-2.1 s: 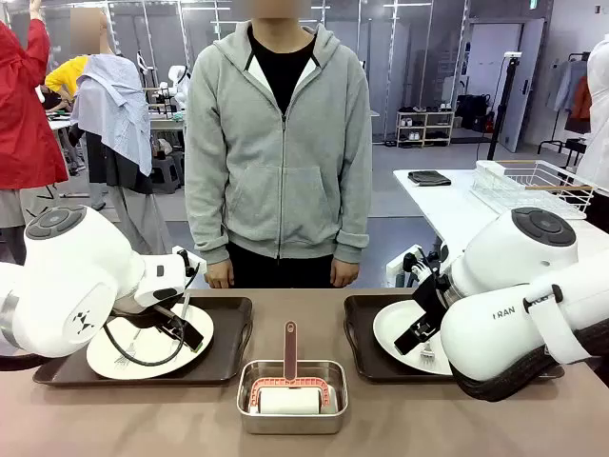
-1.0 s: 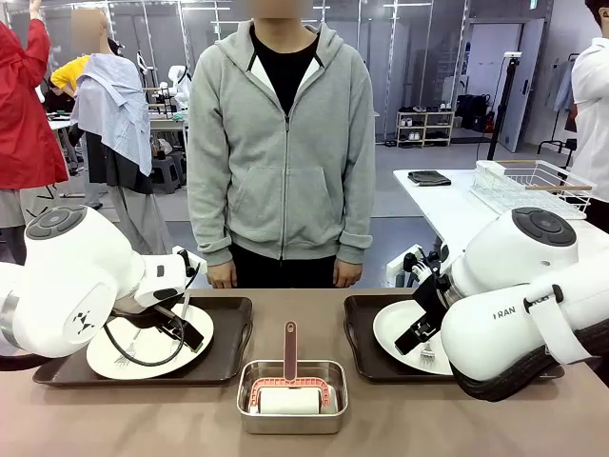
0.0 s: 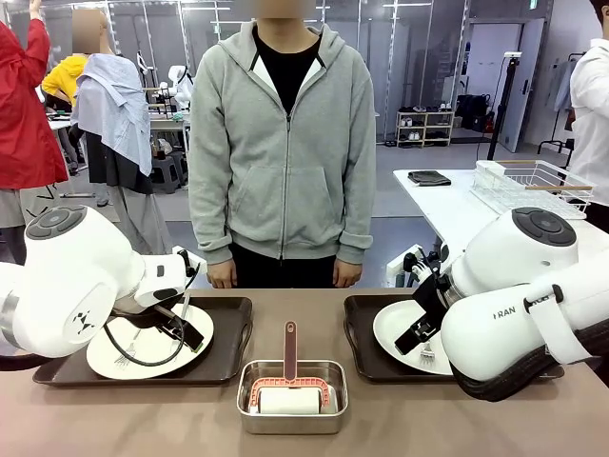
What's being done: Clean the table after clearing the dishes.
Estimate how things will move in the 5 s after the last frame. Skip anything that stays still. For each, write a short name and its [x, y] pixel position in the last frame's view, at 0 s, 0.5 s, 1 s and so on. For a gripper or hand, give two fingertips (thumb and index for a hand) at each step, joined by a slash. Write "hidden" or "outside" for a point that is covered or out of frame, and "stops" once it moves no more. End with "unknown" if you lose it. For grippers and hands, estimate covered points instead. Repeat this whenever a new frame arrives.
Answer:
hand on the left: [235, 285]/[228, 291] [235, 285]/[228, 291] [234, 284]/[227, 290] [234, 284]/[227, 290] [234, 284]/[227, 290] [234, 284]/[227, 290] [235, 284]/[228, 290] [237, 284]/[230, 290] [252, 284]/[246, 290] [292, 271]/[290, 280] [318, 271]/[318, 281]
hand on the right: [334, 282]/[339, 288] [334, 282]/[339, 288] [334, 282]/[339, 288] [334, 282]/[339, 288] [334, 282]/[339, 288] [334, 282]/[339, 288] [335, 282]/[339, 288] [336, 282]/[341, 288] [350, 281]/[355, 287] [401, 271]/[405, 278] [439, 268]/[445, 275]
robot's left gripper: [196, 348]/[166, 327] [196, 348]/[166, 327] [199, 345]/[169, 325] [198, 330]/[170, 314] [106, 315]/[102, 320] [29, 312]/[28, 335] outside stops
robot's right gripper: [433, 326]/[403, 349] [433, 326]/[403, 349] [433, 316]/[402, 338] [442, 299]/[412, 311] [501, 298]/[489, 284] [592, 328]/[586, 299] outside stops

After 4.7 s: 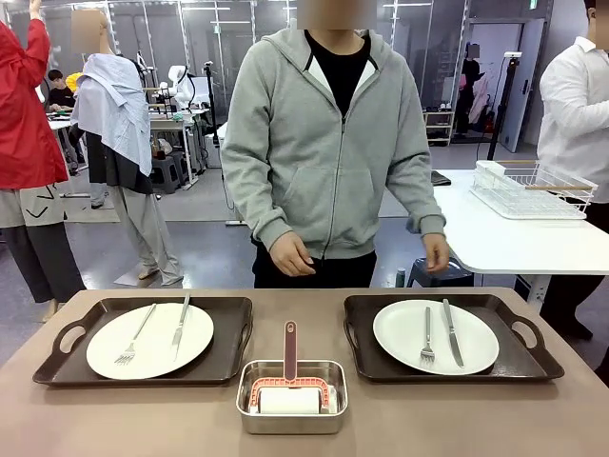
dark brown tray: [452, 338] [450, 334] [448, 330] [445, 326] [439, 257] [440, 226] [443, 204] [445, 198] [448, 198] [451, 199] [453, 199]
white plate: [436, 337] [434, 333] [433, 329] [431, 325] [431, 253] [434, 224] [438, 206] [442, 199] [445, 197] [447, 197] hidden
silver fork: [427, 336] [426, 333] [425, 329] [424, 326] [428, 256] [433, 227] [439, 208] hidden hidden hidden hidden
silver table knife: [453, 333] [451, 328] [449, 324] [447, 319] [439, 249] [440, 221] [442, 203] hidden hidden hidden hidden
hand on the left: [312, 262]/[314, 272] [323, 276]/[321, 287] [333, 291]/[329, 301] [344, 306]/[336, 316] [363, 254]/[357, 262] [400, 233]/[394, 241] [442, 220]/[435, 227] [455, 210]/[450, 219] [454, 207]/[450, 215] [461, 201]/[458, 209] outside
hand on the right: [430, 264]/[434, 272] [445, 271]/[453, 276] [460, 279]/[472, 281] [475, 287]/[491, 285] [439, 228]/[454, 225] outside outside outside outside outside outside
robot's right gripper: outside outside outside outside outside outside [562, 240]/[552, 233] [441, 243]/[431, 256] [420, 251]/[411, 270] [424, 250]/[415, 267] [399, 241]/[404, 267]

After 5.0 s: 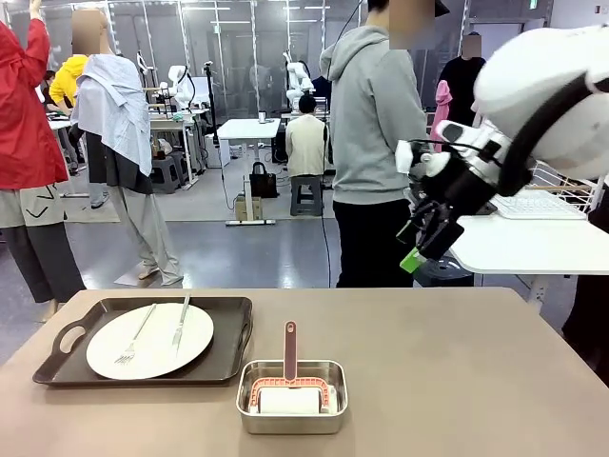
silver table knife: hidden [450, 195] [450, 195] [450, 195] [450, 195] hidden hidden hidden hidden hidden [457, 142]
hand on the left: outside [457, 199]/[451, 204] outside outside outside outside [497, 134]/[501, 138] outside outside outside [457, 142]/[457, 148]
robot's right gripper: [399, 241]/[404, 267] [334, 252]/[355, 276] [291, 276]/[305, 298] [282, 296]/[290, 314] [286, 293]/[294, 309] [288, 309]/[294, 318] [288, 326]/[294, 332] [289, 340]/[295, 344] [292, 349]/[293, 349] [293, 348]/[294, 348] [289, 342]/[289, 343]

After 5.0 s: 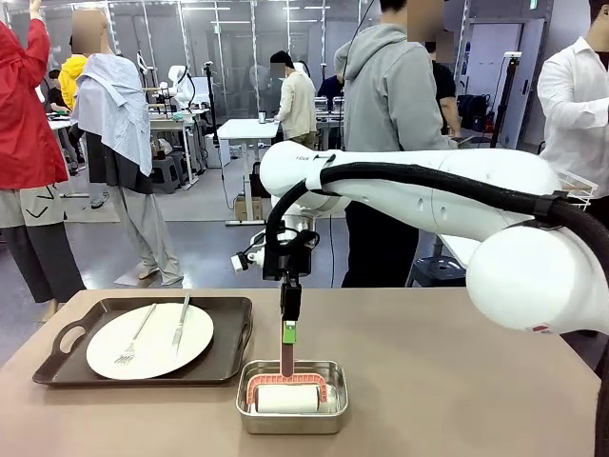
pink lint roller: [287, 374] [300, 373] [335, 371] [378, 362] [392, 355] [382, 350] [377, 338] [381, 345] [401, 348] [439, 346] [475, 344]
white plate: hidden hidden [449, 197] [449, 197] [449, 197] [449, 197] [449, 197] [453, 177] [459, 166] [466, 160] [483, 151]
silver table knife: [457, 142] hidden hidden hidden [509, 163] stops
hand on the left: [457, 142]/[457, 148] outside outside outside [499, 162]/[495, 173] [462, 201]/[456, 209] [462, 199]/[456, 208] [453, 174]/[449, 182] [455, 162]/[449, 173] [462, 158]/[455, 170] [478, 150]/[472, 163]
robot's right gripper: [289, 342]/[289, 343] [292, 327]/[289, 327] [362, 340]/[356, 338] [434, 335]/[429, 330] [433, 337]/[428, 332] [418, 335]/[411, 330] [405, 324]/[398, 319] [405, 334]/[398, 329] [426, 334]/[419, 329] [469, 330]/[460, 325] [506, 324]/[495, 321]

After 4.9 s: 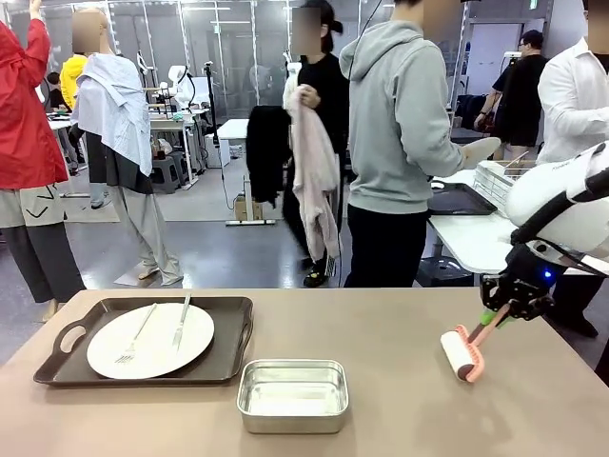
pink lint roller: [470, 345] [497, 343] [507, 342] [507, 342] [513, 337] [530, 316] [540, 306] [540, 307] [540, 307] [505, 268] [391, 260]
white plate: [471, 155] [529, 135] [556, 145] [558, 163] [558, 168] [558, 168] [558, 168] [558, 168] [558, 168] hidden hidden
dark folded cloth: hidden hidden hidden hidden hidden [436, 161] [433, 162] [429, 171] [427, 177] [427, 178] hidden
hand on the left: [466, 154]/[460, 167] [524, 135]/[521, 147] [561, 133]/[560, 143] [569, 140]/[568, 149] [510, 177]/[507, 187] [419, 220]/[411, 228] [404, 229]/[395, 236] [410, 227]/[400, 235] [365, 237]/[357, 244] [291, 252]/[286, 260] [249, 256]/[246, 265]
hand on the right: outside outside outside outside outside [431, 149]/[425, 162] [429, 151]/[424, 162] [426, 164]/[428, 167] [433, 168]/[438, 163] [398, 200]/[402, 203] [368, 241]/[370, 250]
robot's right gripper: [499, 325]/[489, 321] [527, 320]/[515, 318] [527, 320]/[515, 318] [527, 320]/[515, 318] [529, 313]/[517, 311] [548, 288]/[536, 287] [560, 278]/[547, 278] [559, 280]/[547, 280] [559, 280]/[547, 280] [547, 263]/[535, 264] [404, 205]/[397, 212]

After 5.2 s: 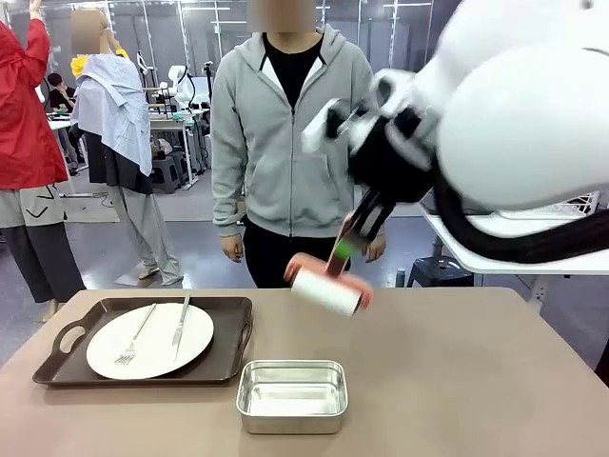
pink lint roller: [331, 272] [322, 308] [314, 325] [296, 336] [292, 351] [290, 363] stops
hand on the left: [242, 254]/[239, 263] [227, 272]/[223, 280] [217, 278]/[213, 285] [217, 279]/[212, 288] [231, 280]/[226, 289] [238, 281]/[232, 290] [243, 283]/[238, 290] [248, 282]/[243, 289] [252, 281]/[247, 288] [245, 281]/[240, 289] [203, 280]/[201, 288]
hand on the right: [365, 252]/[367, 262] outside outside [324, 274]/[328, 282] [328, 281]/[333, 287] [340, 279]/[343, 285] [342, 282]/[347, 288] [347, 282]/[352, 288] [353, 282]/[358, 288] [347, 282]/[352, 288] [311, 282]/[315, 288]
robot's right gripper: [346, 245]/[341, 254] [325, 288]/[325, 299] [324, 290]/[323, 301] [295, 304]/[294, 314] [292, 320]/[290, 327] [289, 336]/[288, 343] [290, 328]/[286, 345] [291, 319]/[286, 340] [294, 309]/[288, 339] stops

